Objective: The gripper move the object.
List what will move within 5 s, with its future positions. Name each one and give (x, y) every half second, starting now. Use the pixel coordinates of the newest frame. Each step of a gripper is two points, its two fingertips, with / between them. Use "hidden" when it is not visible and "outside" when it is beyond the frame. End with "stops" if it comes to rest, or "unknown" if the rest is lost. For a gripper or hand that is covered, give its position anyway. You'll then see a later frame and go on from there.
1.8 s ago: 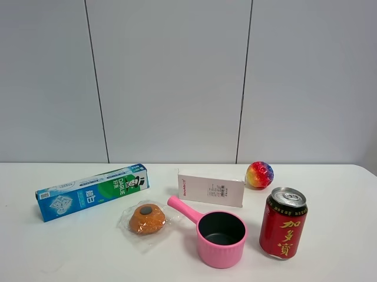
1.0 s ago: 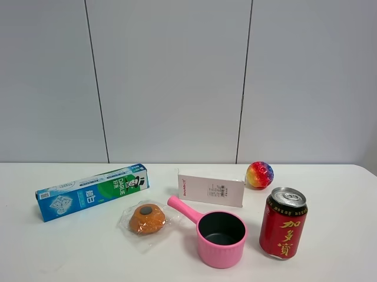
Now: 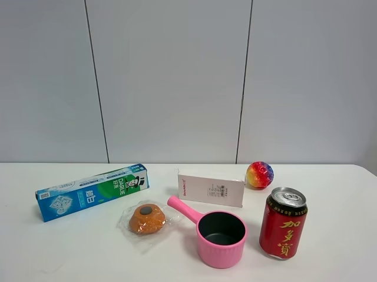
red drink can: (283, 223) (283, 223) (283, 223) (283, 223) (283, 223) (283, 223) (283, 223) (283, 223) (283, 223) (294, 168) (197, 78)
black gripper: outside outside (287, 127)/(344, 126) (279, 156)/(333, 150) (266, 200)/(316, 187) (261, 214)/(310, 200) (259, 228)/(306, 213) (264, 237)/(304, 222) (269, 236)/(300, 224) (278, 180)/(311, 166) (180, 88)/(213, 80)

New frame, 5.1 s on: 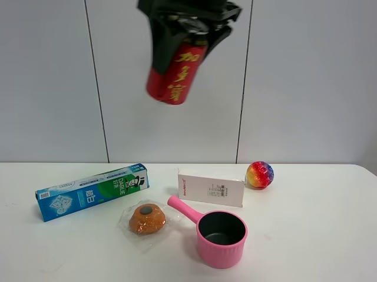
red drink can: (177, 63) (106, 150) (106, 195) (103, 204) (102, 208) (103, 208) (103, 209) (100, 213) stops
black gripper: (160, 73)/(193, 66) (91, 162)/(117, 151) (94, 209)/(115, 196) (91, 220)/(112, 205) (91, 224)/(112, 209) (91, 225)/(112, 209) (92, 226)/(112, 210) (87, 221)/(112, 201) (77, 165)/(112, 141) outside outside

